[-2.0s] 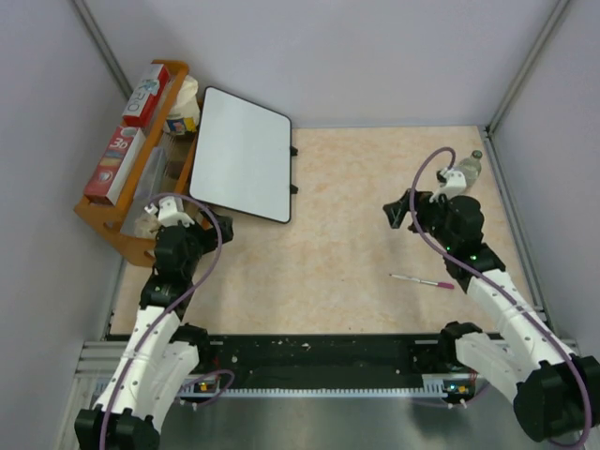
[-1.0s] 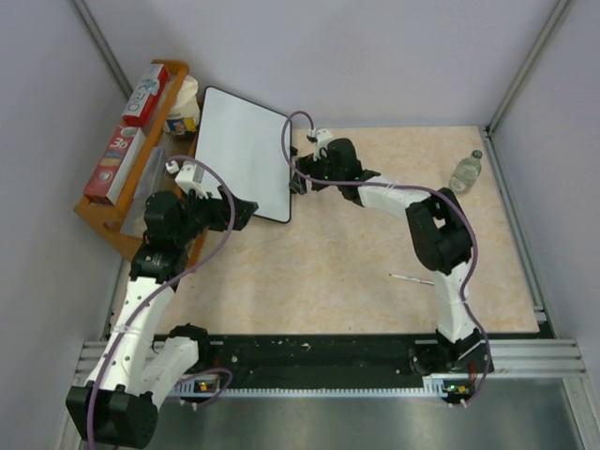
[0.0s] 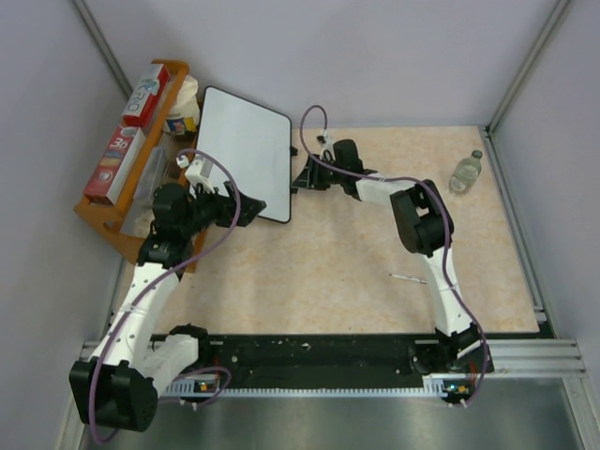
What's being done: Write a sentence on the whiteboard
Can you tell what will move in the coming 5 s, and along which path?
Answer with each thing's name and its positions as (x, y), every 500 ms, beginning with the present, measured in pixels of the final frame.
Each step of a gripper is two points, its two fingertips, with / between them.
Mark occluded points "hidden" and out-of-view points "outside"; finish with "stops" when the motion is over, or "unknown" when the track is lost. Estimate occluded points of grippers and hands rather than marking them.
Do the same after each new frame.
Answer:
robot's left gripper: (241, 201)/(264, 203) (240, 203)/(263, 204) (239, 204)/(262, 206) (239, 211)/(262, 213) (239, 215)/(262, 217) (239, 216)/(262, 218) (240, 219)/(263, 220) (240, 220)/(263, 222) (239, 221)/(263, 222) (198, 172)/(232, 175) (186, 172)/(221, 172)
robot's right gripper: (291, 186)/(298, 186) (283, 168)/(290, 170) (288, 185)/(292, 188) (284, 203)/(288, 205) (293, 198)/(300, 202) (284, 189)/(289, 194) (268, 204)/(273, 208) (267, 209)/(280, 211) (298, 182)/(311, 182) (295, 178)/(306, 179) (294, 173)/(302, 175)

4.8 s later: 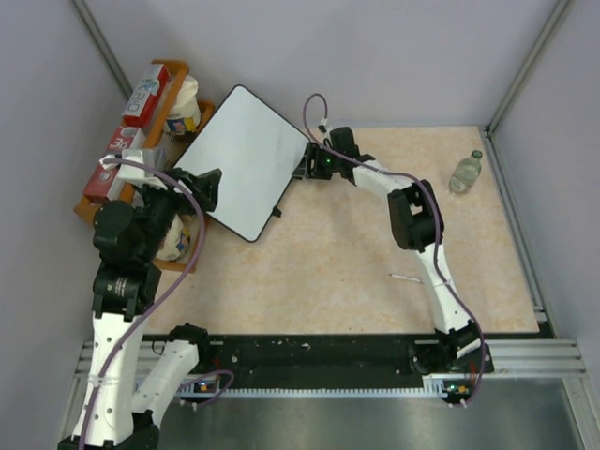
black-framed whiteboard: (241, 162) (246, 163) (250, 164) (259, 167) (291, 177) (316, 191) (328, 199) (336, 206) (342, 211) stops
robot's left gripper: (181, 167)/(218, 169) (192, 174)/(226, 174) (196, 179)/(229, 180) (202, 187)/(234, 187) (220, 204)/(248, 203) (244, 231)/(268, 231) (262, 255)/(287, 258) (258, 257)/(283, 260) (257, 257)/(282, 263) (298, 255)/(321, 272) (345, 260)/(361, 288)
robot's right gripper: (294, 175)/(305, 177) (292, 174)/(298, 176) (295, 175)/(299, 177) (310, 187)/(314, 189) (338, 212)/(342, 214) (358, 235)/(361, 236) (371, 251)/(374, 253) (377, 258)/(381, 260) (377, 262)/(395, 269) (381, 260)/(401, 268) (388, 265)/(411, 277)

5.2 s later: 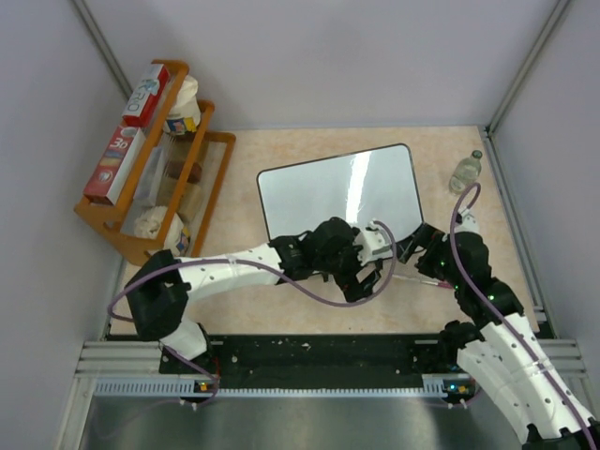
white marker with pink cap: (422, 280) (422, 280) (422, 280) (422, 280) (422, 282) (421, 289) (404, 293) (387, 296) (370, 299) (349, 239) (337, 228)
robot's left gripper: (359, 265)/(372, 294) (400, 276)/(403, 306) (423, 273)/(423, 294) (414, 274)/(416, 296) (408, 273)/(410, 282) (408, 291)/(408, 291) (381, 307)/(381, 307) (376, 308)/(376, 309) (360, 304)/(360, 304) (339, 249)/(339, 249) (324, 240)/(324, 240)
robot's right gripper: (393, 245)/(419, 257) (422, 235)/(443, 251) (429, 231)/(451, 248) (436, 228)/(455, 247) (441, 229)/(458, 249) (443, 229)/(459, 249) (442, 228)/(458, 249) (441, 228)/(456, 248) (439, 228)/(454, 246) (412, 225)/(428, 234) (357, 235)/(363, 230)

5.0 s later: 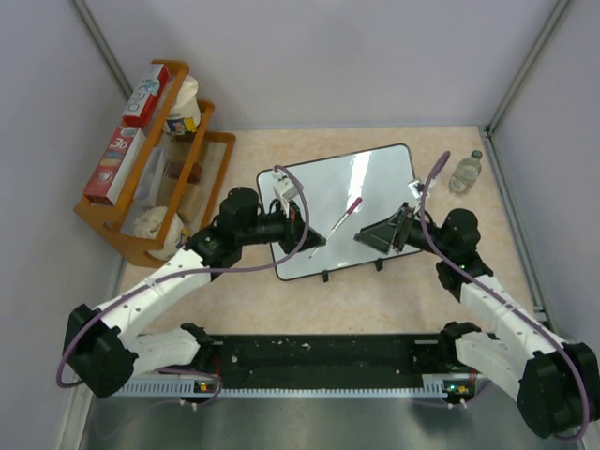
white marker with pink cap: (336, 228) (337, 233) (339, 235) (343, 234) (342, 234) (343, 238) (344, 241) (344, 242) (347, 244) (357, 242) (375, 238)
robot's left gripper: (325, 240)/(325, 240) (326, 246)/(326, 246) (324, 244)/(329, 251) (334, 256)/(335, 256) (331, 259)/(332, 260) (331, 265)/(331, 266) (332, 266)/(332, 267) (332, 267)/(332, 268) (330, 267)/(331, 274) (324, 256)/(329, 270) (312, 246)/(323, 257)
robot's right gripper: (355, 235)/(360, 230) (331, 230)/(331, 228) (328, 232)/(328, 231) (332, 228)/(332, 227) (338, 240)/(349, 226) (337, 245)/(339, 237) (335, 242)/(336, 240) (335, 244)/(335, 243) (338, 250)/(338, 248) (349, 242)/(350, 241) (371, 234)/(372, 233)

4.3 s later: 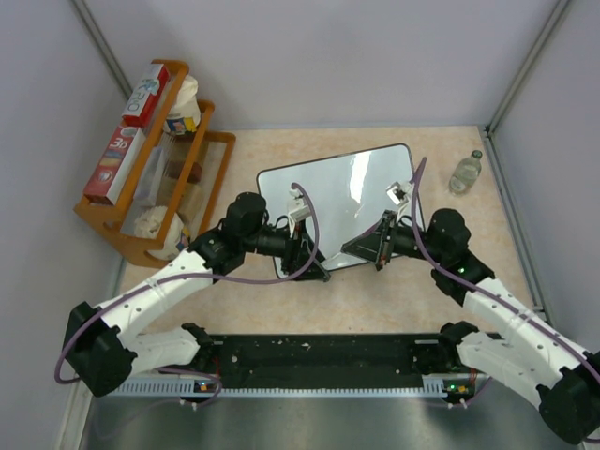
white marker with pink cap: (352, 244) (369, 240) (386, 235) stops
robot's left gripper: (326, 261)/(330, 276) (314, 246)/(324, 258) (306, 251)/(319, 260) (302, 253)/(316, 261) (311, 270)/(329, 279) (295, 251)/(319, 260) (251, 213)/(273, 212) (265, 209)/(276, 206) (277, 210)/(280, 209) (280, 213)/(280, 213) (284, 221)/(284, 221)
robot's right gripper: (343, 246)/(343, 245) (365, 234)/(366, 234) (379, 233)/(380, 233) (383, 232)/(384, 232) (385, 231)/(386, 231) (385, 231)/(387, 231) (385, 232)/(387, 232) stops

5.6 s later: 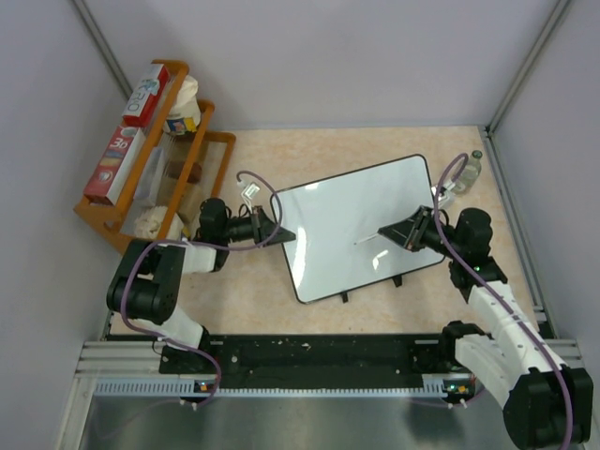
black-framed whiteboard: (360, 228) (366, 232) (371, 237) stops
robot's left gripper: (295, 237)/(295, 237) (301, 240)/(301, 240) (304, 243)/(304, 244) (295, 254)/(302, 260) (293, 245)/(300, 251) (300, 247)/(302, 248) stops

